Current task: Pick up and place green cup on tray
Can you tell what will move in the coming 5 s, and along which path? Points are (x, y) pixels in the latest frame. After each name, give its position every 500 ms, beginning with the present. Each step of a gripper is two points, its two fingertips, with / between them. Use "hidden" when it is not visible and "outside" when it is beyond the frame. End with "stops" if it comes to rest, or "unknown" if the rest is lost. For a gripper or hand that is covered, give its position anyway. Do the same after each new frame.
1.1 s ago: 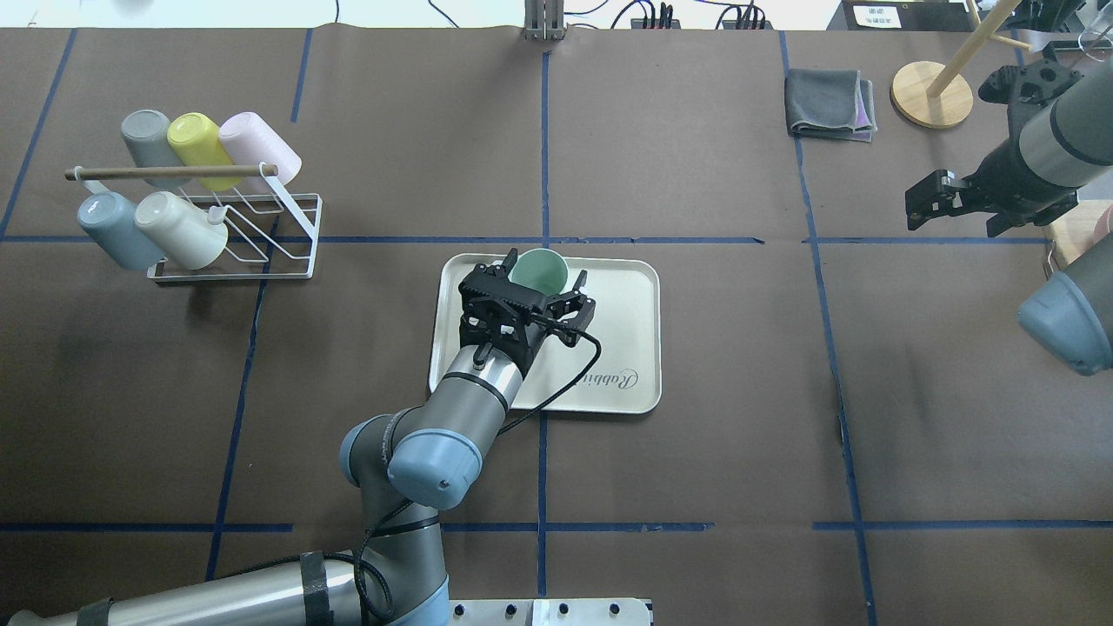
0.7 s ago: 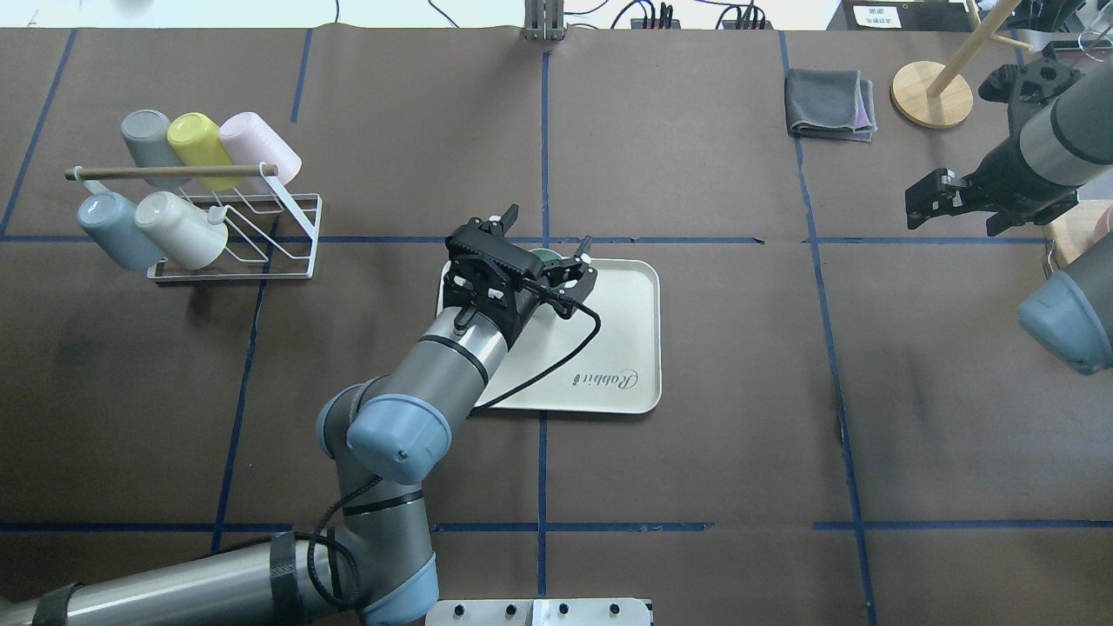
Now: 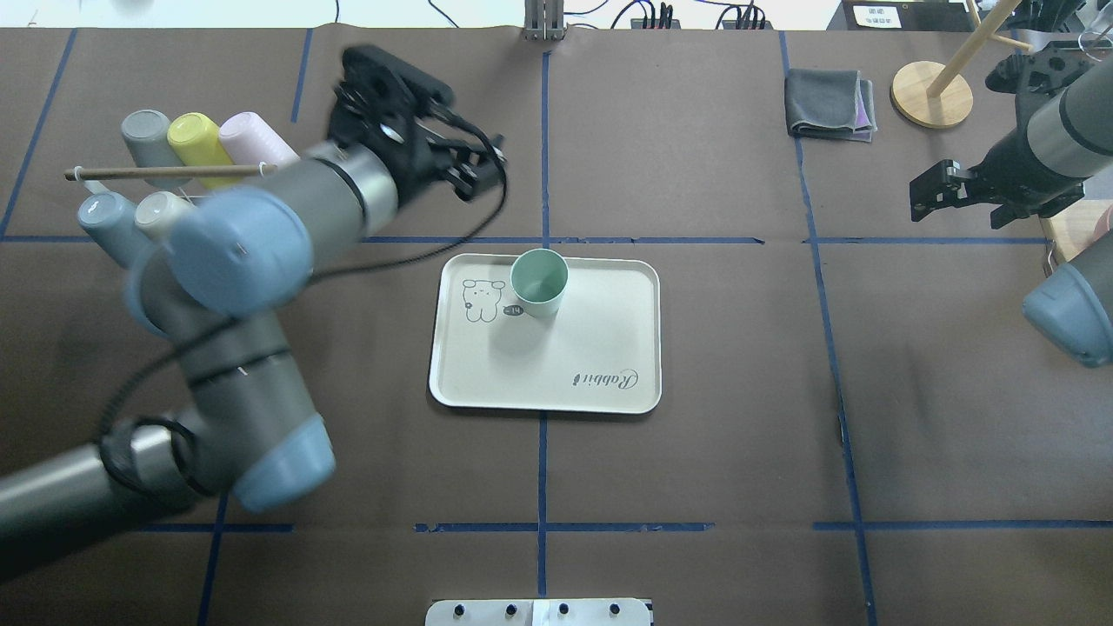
robot's left gripper: (431, 104)/(502, 141) (225, 32)/(297, 63) outside/(58, 70) outside outside outside outside outside stops
robot's right gripper: (916, 216)/(990, 222) (919, 211)/(993, 218) (941, 207)/(1015, 210) (1032, 190)/(1104, 189) outside outside outside outside outside outside outside

